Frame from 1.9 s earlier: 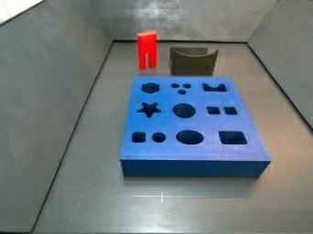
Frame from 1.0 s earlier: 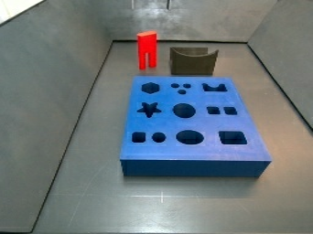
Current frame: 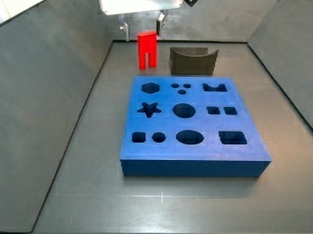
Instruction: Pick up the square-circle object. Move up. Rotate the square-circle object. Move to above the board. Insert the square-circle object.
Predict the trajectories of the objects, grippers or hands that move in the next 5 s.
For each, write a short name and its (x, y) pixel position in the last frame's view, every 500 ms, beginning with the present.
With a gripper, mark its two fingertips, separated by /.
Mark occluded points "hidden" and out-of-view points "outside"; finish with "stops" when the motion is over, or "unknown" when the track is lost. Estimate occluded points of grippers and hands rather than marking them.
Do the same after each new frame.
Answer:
red square-circle peg: (147, 49) (147, 49) (145, 49) (142, 49) (142, 46) (142, 33) (140, 20) (137, 8) (136, 3) stops
gripper: (158, 36)/(131, 40) (157, 45)/(131, 50) (151, 47)/(139, 50) (148, 47)/(136, 49) (149, 46)/(137, 48) (149, 30)/(136, 32) (147, 15)/(134, 16) outside outside outside outside

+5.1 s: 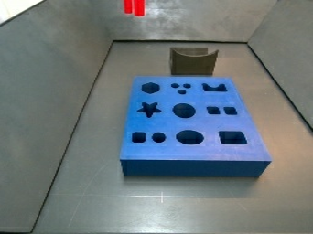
red square-circle peg: (134, 4) (134, 4) (134, 4) (133, 4) (133, 4) (133, 4) (134, 3) (135, 3) (136, 3) (135, 13) (136, 30)
gripper: outside outside outside outside outside outside outside outside outside (129, 9)/(144, 10) (131, 32)/(145, 32)

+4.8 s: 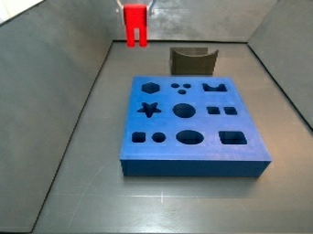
red square-circle peg: (135, 24) (137, 39) (138, 50) stops
gripper: (130, 25)/(145, 25) (132, 44)/(145, 44) (125, 49)/(154, 49) (123, 30)/(154, 29) (122, 25)/(153, 23) (123, 27)/(151, 21) (127, 29)/(148, 20) (131, 30)/(143, 19) (137, 30)/(138, 19) (143, 29)/(133, 19) (148, 28)/(128, 20)

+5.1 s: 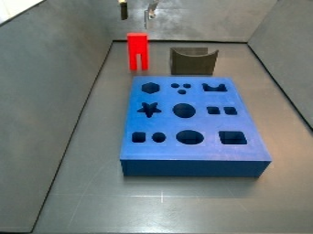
red square-circle peg: (138, 50) (138, 50) (138, 50) (138, 50) (138, 49) (140, 39) (145, 18) (150, 6) hidden hidden hidden
gripper: (149, 28)/(127, 20) (152, 26)/(124, 22) (154, 24)/(122, 24) (152, 34)/(121, 34) (152, 52)/(123, 52) (149, 44)/(135, 44) (154, 22)/(139, 22) outside outside outside outside

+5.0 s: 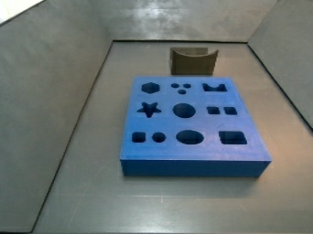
red square-circle peg: hidden hidden (152, 6) (162, 33) (168, 64) (164, 88) (162, 101) (156, 103) (150, 106) (144, 111) (142, 116)
blue board with shaped holes: (191, 126) (191, 126) (191, 126) (191, 126) (191, 126) (191, 126) (191, 126) (191, 126) (191, 126) (188, 127) (185, 125)
gripper: outside outside outside (180, 31)/(148, 30) (183, 84)/(155, 83) (180, 99)/(152, 98) (177, 109)/(150, 108) (170, 112)/(144, 110) (164, 115)/(139, 113) (158, 119)/(134, 116) (154, 124)/(131, 122)

